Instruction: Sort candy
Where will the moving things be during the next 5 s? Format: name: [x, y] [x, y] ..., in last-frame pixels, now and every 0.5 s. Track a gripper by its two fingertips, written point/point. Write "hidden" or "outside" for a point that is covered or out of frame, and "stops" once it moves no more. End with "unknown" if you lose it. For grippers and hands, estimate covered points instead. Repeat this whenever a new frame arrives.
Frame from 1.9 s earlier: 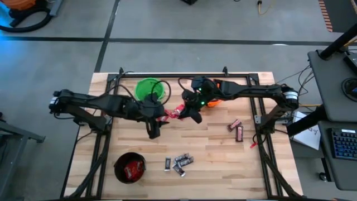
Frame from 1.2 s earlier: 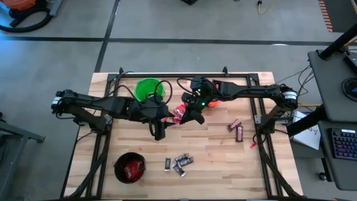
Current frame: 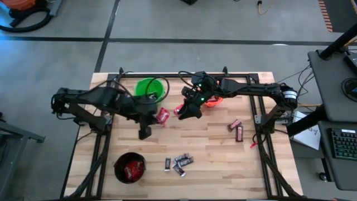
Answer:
red candy packet: [157, 121] [136, 151] [133, 160] [136, 163] [136, 166] stops
brown candy bar: [239, 134] [239, 134] [239, 134] [239, 134] [239, 134] [239, 134] [239, 134] [239, 134] [239, 134] [236, 131] [229, 125]
robot's left gripper: [159, 122]/[159, 122] [132, 147]/[132, 147] [131, 162]/[131, 162] [132, 162]/[132, 163] [129, 163]/[130, 169] [149, 137]/[149, 142] [167, 118]/[166, 121] [170, 114]/[169, 117] [162, 95]/[162, 98] [162, 90]/[162, 92] [166, 94]/[167, 97]
robot's right gripper: [179, 118]/[178, 114] [178, 116]/[177, 112] [179, 119]/[180, 115] [194, 135]/[197, 131] [202, 145]/[205, 140] [219, 134]/[224, 128] [232, 132]/[240, 129] [235, 135]/[243, 133] [235, 137]/[242, 136] [237, 138]/[238, 138] [227, 130]/[229, 130]

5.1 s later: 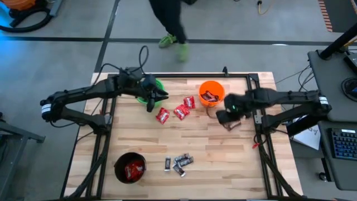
brown candy bar: [228, 123] [211, 95] [211, 93] [208, 93] hidden hidden hidden [208, 93] hidden hidden hidden
robot's left gripper: [168, 95]/[168, 97] [164, 103]/[164, 106] [160, 104]/[161, 107] [161, 103]/[161, 105] [163, 99]/[163, 101] [155, 95]/[155, 97] [156, 99]/[157, 101] [158, 100]/[159, 102] [159, 102]/[160, 105] [167, 105]/[168, 109] [171, 104]/[172, 115]
robot's right gripper: [223, 122]/[224, 122] [212, 91]/[213, 91] [211, 92]/[212, 91] [210, 91]/[214, 89] [192, 94]/[195, 91] [182, 110]/[185, 105] [181, 119]/[184, 112] [183, 118]/[183, 116] stops

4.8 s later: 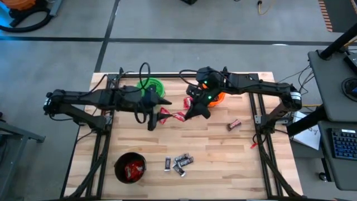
red candy packet: [179, 117] [176, 110] [176, 120] [178, 132] [178, 132] [178, 132] [178, 132] [178, 132] [180, 132] [178, 132] [172, 129]
robot's left gripper: [172, 104]/[172, 114] [171, 106]/[172, 116] [173, 111]/[173, 112] [171, 113]/[171, 113] [169, 124]/[169, 124] [167, 126]/[167, 126] [160, 124]/[160, 124] [150, 116]/[150, 116] [148, 115]/[148, 115] [149, 115]/[149, 115] [154, 118]/[154, 129]
robot's right gripper: [185, 118]/[185, 118] [181, 112]/[181, 112] [178, 111]/[178, 111] [180, 113]/[180, 113] [182, 120]/[182, 118] [183, 129]/[184, 120] [177, 136]/[178, 127] [178, 136]/[179, 128] [182, 135]/[183, 130] [180, 135]/[180, 134] [175, 131]/[176, 130]

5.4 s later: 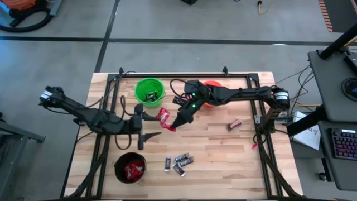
red candy packet: [168, 127] [167, 127] [162, 129] [140, 145] [132, 161] [134, 164] stops
robot's left gripper: [161, 121]/[161, 132] [163, 121]/[163, 127] [162, 125]/[162, 125] [138, 140]/[138, 140] [130, 160]/[130, 160] [130, 162]/[129, 165] [129, 157]/[128, 163] [135, 130]/[135, 136] [132, 120]/[132, 124] [139, 123]/[139, 127] [137, 118]/[137, 121]
robot's right gripper: [171, 128]/[171, 128] [169, 128]/[169, 128] [167, 126]/[167, 125] [169, 124]/[171, 122] [169, 125]/[171, 124] [170, 127]/[171, 125] [179, 129]/[182, 127] [209, 127]/[214, 123] [213, 128]/[218, 124] [231, 132]/[233, 125] [234, 130]/[234, 123]

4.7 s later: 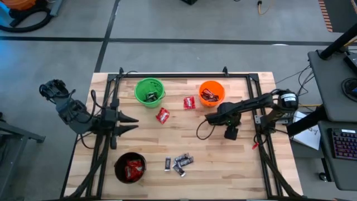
brown candy bar: hidden hidden [228, 128] hidden [212, 89] [212, 89] [212, 91] [212, 92] hidden [212, 92] [212, 92]
robot's left gripper: [139, 122]/[139, 126] [137, 117]/[137, 121] [137, 116]/[137, 119] [137, 115]/[137, 118] [137, 114]/[138, 118] [138, 112]/[139, 116] [138, 112]/[139, 116] [142, 113]/[142, 117] [140, 108]/[141, 111] stops
robot's right gripper: [235, 130]/[237, 123] [233, 130]/[233, 124] [226, 130]/[226, 129] [186, 118]/[187, 117] [208, 85]/[209, 84] [210, 84]/[213, 82] [210, 86]/[215, 83] [194, 91]/[199, 88] [187, 106]/[191, 104] [183, 112]/[184, 112] [183, 109]/[184, 109]

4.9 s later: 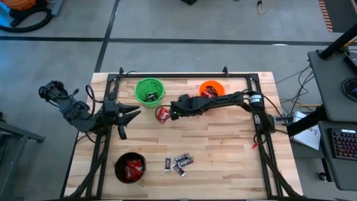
red candy packet: [189, 103] [189, 103] [190, 103] [191, 108] [194, 119] [196, 128] [195, 128] [195, 128] [195, 127] hidden [172, 119]
robot's left gripper: [140, 108]/[141, 111] [140, 108]/[141, 111] [140, 108]/[141, 111] [140, 108]/[141, 111] [140, 108]/[141, 111] [140, 108]/[141, 111] [140, 108]/[141, 111] [142, 109]/[143, 112] [143, 110]/[144, 113] [143, 110]/[144, 113] [147, 114]/[148, 119]
robot's right gripper: [183, 110]/[183, 110] [184, 103]/[184, 103] [185, 106]/[185, 105] [186, 106]/[186, 106] [186, 119]/[186, 119] [193, 127]/[194, 126] [191, 129]/[194, 125] [190, 132]/[196, 125] [191, 131]/[194, 128] [183, 124]/[183, 124] [172, 122]/[172, 121]

